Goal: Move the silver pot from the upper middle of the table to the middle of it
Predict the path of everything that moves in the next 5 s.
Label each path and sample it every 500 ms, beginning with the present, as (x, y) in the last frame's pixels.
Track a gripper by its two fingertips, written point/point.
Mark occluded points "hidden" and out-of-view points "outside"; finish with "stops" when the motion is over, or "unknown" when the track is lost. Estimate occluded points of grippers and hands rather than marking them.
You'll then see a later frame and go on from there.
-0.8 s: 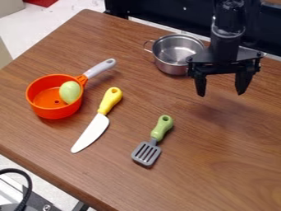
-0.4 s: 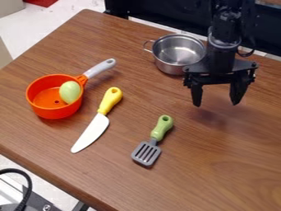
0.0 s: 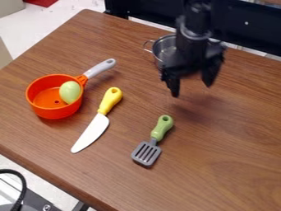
silver pot: (179, 54) (179, 54) (179, 54) (179, 54) (187, 57) (197, 61) (208, 70) (216, 89) (210, 101) (204, 104) (203, 104)
black robot gripper: (176, 97)/(208, 86) (165, 72)/(190, 55) (162, 69)/(181, 50) (165, 77)/(180, 60) (171, 79)/(183, 66) (177, 78)/(185, 70) (182, 82)/(189, 78) (183, 96)/(191, 93) (174, 103)/(182, 103) (168, 100)/(180, 101) (166, 88)/(190, 85)

